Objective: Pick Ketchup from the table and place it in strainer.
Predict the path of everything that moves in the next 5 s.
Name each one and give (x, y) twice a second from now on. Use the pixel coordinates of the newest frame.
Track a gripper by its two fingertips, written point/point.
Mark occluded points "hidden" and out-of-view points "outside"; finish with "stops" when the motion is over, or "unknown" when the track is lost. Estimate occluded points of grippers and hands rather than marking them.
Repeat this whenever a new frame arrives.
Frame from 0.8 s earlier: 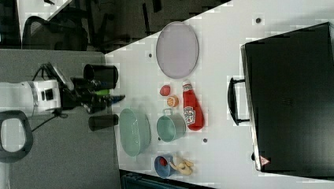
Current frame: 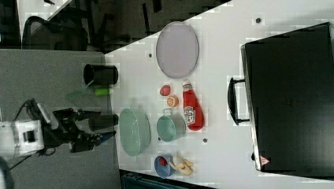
red ketchup bottle: (192, 108) (192, 108) (192, 108) (192, 108) (193, 107) (192, 106) (189, 106) (165, 110) (139, 119) (112, 128) (116, 129)
robot gripper: (116, 133)/(101, 113) (137, 126)/(125, 113) (158, 120)/(149, 112) (180, 113)/(173, 111) (193, 116)/(187, 113) (199, 116)/(193, 114) (196, 115)/(191, 113) (172, 120)/(167, 118) (145, 129)/(140, 127) (118, 138)/(113, 136) (116, 134)/(111, 132)

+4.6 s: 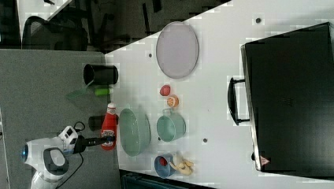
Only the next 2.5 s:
red ketchup bottle: (109, 129) (116, 129) (124, 129) (131, 128) stops
robot gripper: (115, 139)/(110, 137) (116, 134)/(111, 131) (118, 129)/(112, 125) (119, 124)/(113, 119) (123, 121)/(113, 108) (126, 119)/(113, 100)

